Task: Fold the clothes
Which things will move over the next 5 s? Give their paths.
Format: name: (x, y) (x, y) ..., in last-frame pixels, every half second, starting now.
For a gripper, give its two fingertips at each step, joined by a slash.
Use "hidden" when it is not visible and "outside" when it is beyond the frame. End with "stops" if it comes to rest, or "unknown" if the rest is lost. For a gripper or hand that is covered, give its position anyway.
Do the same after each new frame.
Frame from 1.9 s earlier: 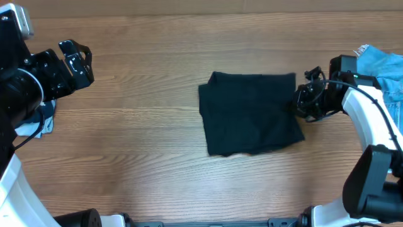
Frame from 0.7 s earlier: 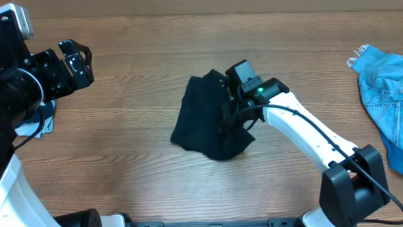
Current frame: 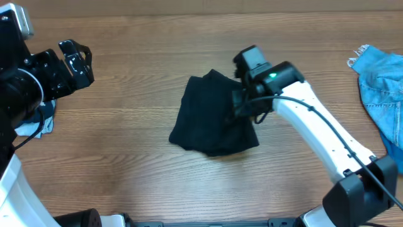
black garment: (214, 115) (246, 115) (232, 118) (222, 118) stops
robot's right gripper: (243, 112)/(243, 112) (271, 101)/(271, 101) (230, 111)/(230, 111) (206, 123)/(215, 121) (194, 143)/(208, 137) (193, 140)/(201, 135) (236, 108)/(236, 108) (204, 162)/(204, 162) (214, 93)/(214, 93) (213, 94)/(213, 94) (227, 79)/(227, 79)

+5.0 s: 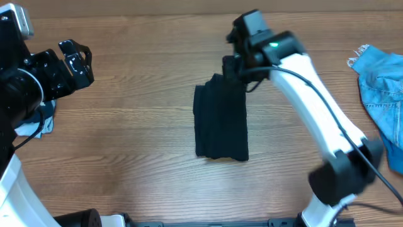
black garment: (222, 118) (222, 118) (222, 118) (222, 118) (222, 119) (222, 119) (222, 119) (222, 119) (222, 119) (222, 119) (210, 115)
robot's left gripper: (41, 68)/(84, 50) (41, 68)/(84, 50) (41, 68)/(84, 50) (41, 68)/(84, 50) (41, 68)/(84, 50) (41, 68)/(84, 50) (41, 68)/(84, 50) (38, 63)/(82, 45) (92, 77)/(118, 68) (131, 67)/(150, 65) (123, 74)/(148, 71)
robot's right gripper: (227, 79)/(227, 79) (241, 115)/(241, 115) (216, 170)/(216, 170) (204, 140)/(204, 140) (217, 152)/(218, 152) (195, 113)/(203, 110) (240, 88)/(243, 88) (248, 103)/(263, 103) (252, 118)/(270, 120) (245, 153)/(246, 153) (183, 150)/(183, 150)

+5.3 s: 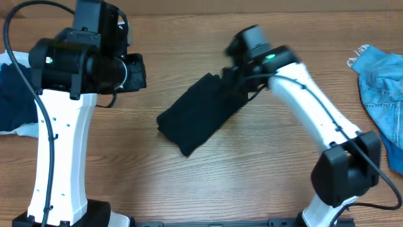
black garment: (202, 113) (202, 113) (202, 113) (195, 109) (192, 107) (193, 107) (189, 105) (182, 102) (180, 101) (183, 100) (188, 100)
robot's left gripper: (133, 79)/(137, 78) (184, 129)/(184, 129) (186, 128)/(186, 128) (163, 113)/(164, 113) (149, 87)/(151, 86) (173, 141)/(174, 141) (158, 128)/(164, 127) (140, 75)/(153, 68) (143, 109)/(167, 97) (159, 105)/(177, 95) (171, 103)/(183, 94)
robot's right gripper: (223, 91)/(223, 91) (248, 77)/(248, 77) (236, 98)/(236, 98) (244, 109)/(244, 109) (234, 90)/(234, 90) (225, 87)/(226, 87) (230, 118)/(230, 118) (191, 144)/(192, 144) (217, 107)/(238, 104) (223, 107)/(243, 105) (224, 108)/(243, 107)

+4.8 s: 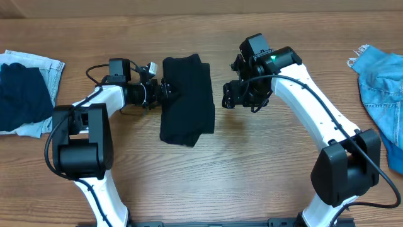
black garment: (187, 100) (189, 100) (190, 100) (190, 100) (190, 100) (190, 100) (190, 102) (188, 101) (175, 94) (129, 71) (75, 55)
robot's left gripper: (170, 100)/(182, 91) (159, 110)/(176, 101) (159, 104)/(176, 95) (158, 105)/(176, 96) (163, 93)/(178, 83) (164, 102)/(186, 96) (174, 98)/(189, 91) (181, 98)/(185, 96) (169, 91)/(171, 90) (136, 70)/(137, 69) (61, 44)/(61, 42)
robot's right gripper: (223, 108)/(243, 106) (223, 104)/(240, 102) (221, 98)/(221, 98) (217, 93)/(217, 93) (216, 99)/(216, 99) (214, 100)/(214, 100) (208, 104)/(209, 104) (209, 105)/(209, 105) (231, 100)/(231, 100) (234, 101)/(234, 101) (237, 107)/(237, 107)

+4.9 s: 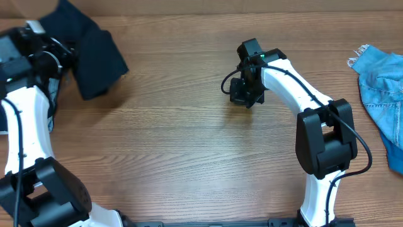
black garment: (87, 50) (26, 76) (5, 68) (33, 61) (28, 77) (24, 88) (24, 88) (24, 88) (21, 91) stops
robot's left gripper: (74, 45)/(75, 43) (6, 65)/(6, 63) outside (19, 49)/(19, 47) outside (4, 85)/(6, 78) outside (12, 62)/(13, 62) (9, 84)/(12, 82) (10, 103)/(12, 101) outside
robot's right gripper: (236, 105)/(236, 105) (239, 112)/(239, 112) (240, 114)/(240, 114) (242, 118)/(242, 118) (242, 118)/(242, 118) (243, 120)/(243, 120) (242, 118)/(242, 118) (240, 119)/(240, 119) (241, 123)/(241, 123) (242, 124)/(242, 124) (240, 121)/(240, 121)

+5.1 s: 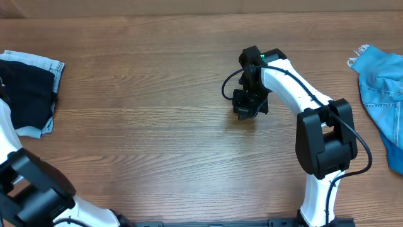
robot's left gripper: outside (8, 96)/(25, 78) (61, 111)/(97, 104) (79, 111)/(116, 106) (90, 109)/(123, 101) (99, 114)/(128, 105) (101, 115)/(129, 106) (101, 116)/(129, 106) (100, 114)/(129, 105) (92, 92)/(132, 96) (90, 120)/(131, 128)
robot's right gripper: (240, 121)/(240, 121) (234, 106)/(238, 106) (283, 53)/(320, 53) (291, 75)/(332, 76) (292, 77)/(333, 78) (293, 84)/(331, 84) (285, 136)/(318, 134) (280, 142)/(312, 140) stops

